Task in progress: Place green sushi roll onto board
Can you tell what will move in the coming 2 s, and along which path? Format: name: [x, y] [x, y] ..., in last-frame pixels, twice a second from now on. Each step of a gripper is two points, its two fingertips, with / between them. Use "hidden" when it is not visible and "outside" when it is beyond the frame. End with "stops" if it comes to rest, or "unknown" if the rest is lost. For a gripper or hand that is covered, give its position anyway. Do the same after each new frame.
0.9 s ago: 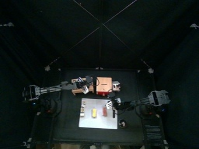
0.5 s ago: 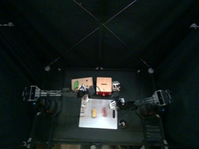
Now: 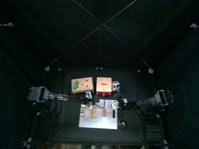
robot's left gripper: [95, 98]/[95, 104] [98, 101]/[98, 107] [99, 102]/[98, 108] stops

